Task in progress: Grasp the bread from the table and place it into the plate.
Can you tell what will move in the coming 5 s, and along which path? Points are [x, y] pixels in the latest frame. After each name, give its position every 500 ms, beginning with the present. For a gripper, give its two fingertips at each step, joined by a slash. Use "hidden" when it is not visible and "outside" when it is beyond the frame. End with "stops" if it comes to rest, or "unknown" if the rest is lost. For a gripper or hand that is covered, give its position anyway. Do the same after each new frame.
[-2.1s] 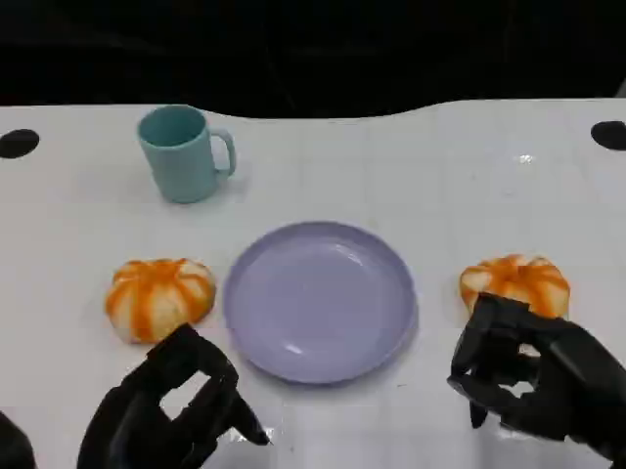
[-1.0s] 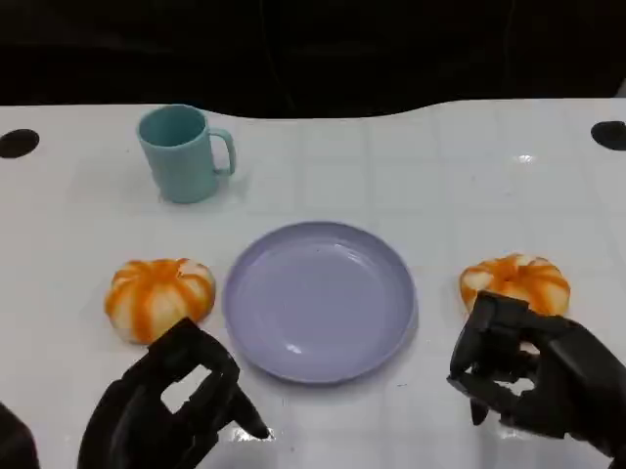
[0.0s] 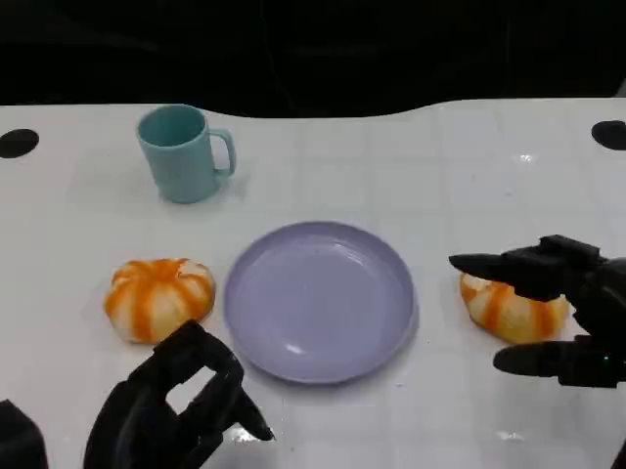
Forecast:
orange-striped bread bun: [515, 298] [515, 298] [515, 298] [515, 299] [521, 303] [534, 307] [542, 311] stops
right black gripper: [494, 362]/[449, 259] [518, 376]/[456, 263] [515, 372]/[450, 272] [511, 358]/[450, 274] [513, 345]/[463, 284] [502, 321]/[477, 298] [497, 291]/[486, 296] [486, 261]/[474, 277] [467, 261]/[447, 271] [497, 311]/[443, 271] [541, 345]/[466, 257]

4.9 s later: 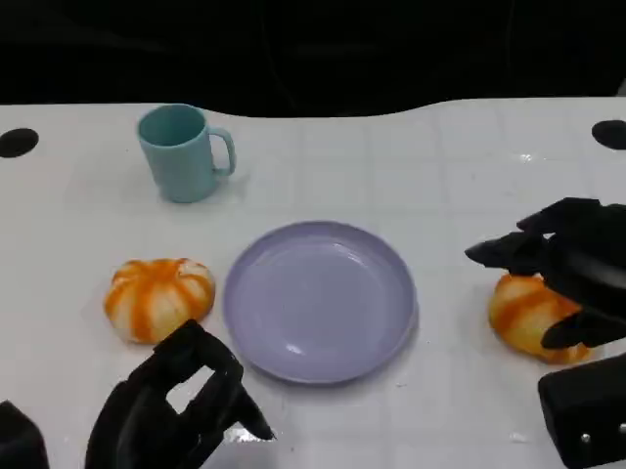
orange-striped bread bun: [545, 314] [545, 314] [544, 306] [544, 299] [540, 283] [524, 262] [477, 235] [428, 220] [385, 227] [328, 257] [322, 333]
right black gripper: [542, 343]/[466, 253] [539, 353]/[468, 275] [543, 338]/[475, 270] [547, 323]/[483, 266] [541, 304]/[496, 260] [531, 279]/[496, 247] [505, 249]/[475, 233] [477, 231]/[456, 229] [439, 232]/[420, 238] [382, 251]/[363, 264] [355, 307]/[311, 277]

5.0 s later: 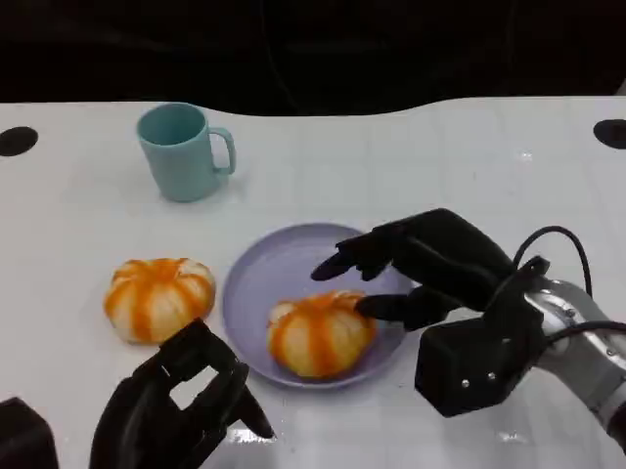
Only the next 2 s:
right black gripper: [355, 307]/[311, 277] [383, 339]/[328, 243] [436, 355]/[386, 261] [473, 372]/[434, 329] [474, 357]/[460, 350]

